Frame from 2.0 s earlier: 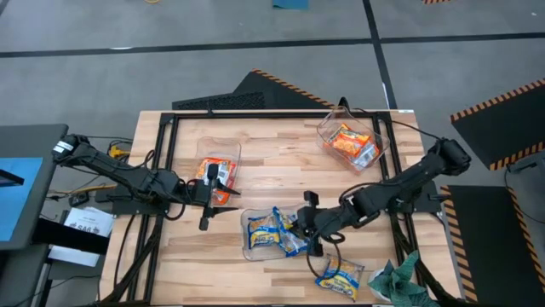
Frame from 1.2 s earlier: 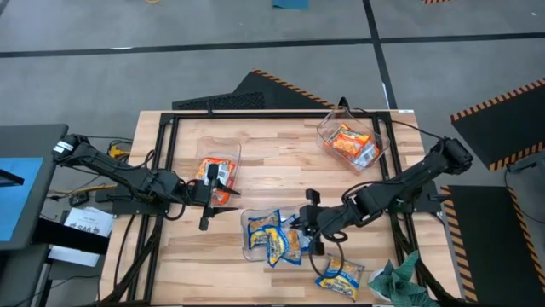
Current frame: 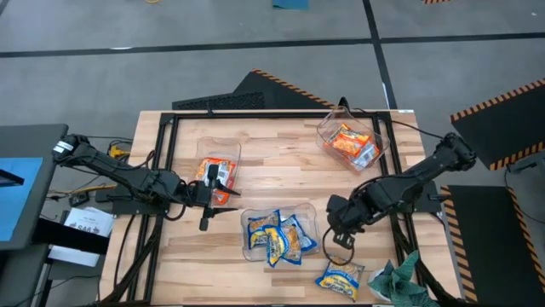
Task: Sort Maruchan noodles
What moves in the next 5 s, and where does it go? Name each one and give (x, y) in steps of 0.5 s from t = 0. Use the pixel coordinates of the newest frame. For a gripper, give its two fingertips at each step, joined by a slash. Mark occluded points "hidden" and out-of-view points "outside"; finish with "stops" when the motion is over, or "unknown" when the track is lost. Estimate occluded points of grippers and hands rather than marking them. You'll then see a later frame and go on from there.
blue and yellow noodle packet: (341, 277) (341, 277) (341, 277) (341, 267) (342, 254) (342, 244) (340, 221) stops
robot's right gripper: (343, 227)/(345, 224) (341, 258)/(346, 245) (345, 280)/(348, 265) (341, 277)/(345, 262) (341, 270)/(345, 256) (339, 230)/(343, 217) (339, 210)/(343, 197) (338, 204)/(348, 194) (337, 216)/(346, 206) stops

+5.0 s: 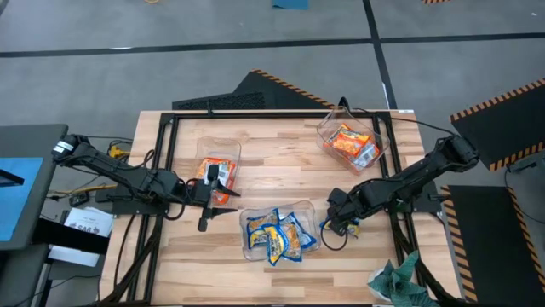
blue and yellow noodle packet: (341, 223) (341, 223) (341, 223) (341, 223) (341, 223) (341, 222) (342, 219) (338, 212) (313, 212) (296, 223) (299, 223)
robot's right gripper: (337, 219)/(344, 208) (331, 222)/(337, 211) (333, 218)/(339, 207) (332, 218)/(338, 206) (333, 219)/(339, 207) (332, 217)/(338, 206) (336, 212)/(339, 208) (345, 203)/(345, 203) (307, 199)/(307, 199) (293, 217)/(294, 214) (300, 228)/(301, 215)

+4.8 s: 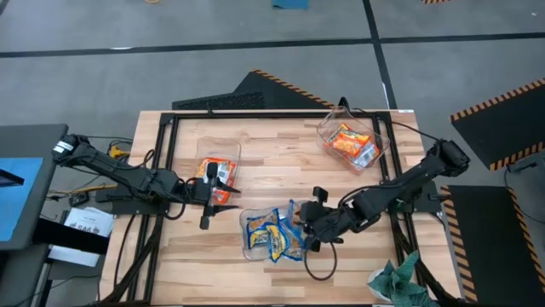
robot's left gripper: (240, 193)/(239, 206) (232, 176)/(233, 189) (210, 166)/(210, 167) (218, 178)/(218, 178) (218, 177)/(218, 177) (218, 177)/(218, 177) (219, 177)/(219, 177) (219, 179)/(219, 179) (219, 183)/(219, 183) (214, 177)/(214, 177) (214, 177)/(214, 177)
robot's right gripper: (294, 222)/(296, 214) (312, 222)/(313, 207) (319, 202)/(321, 194) (323, 197)/(324, 191) (328, 192)/(328, 192) (333, 177)/(333, 176) (340, 181)/(340, 181) (341, 189)/(341, 188) (340, 184)/(340, 182) stops

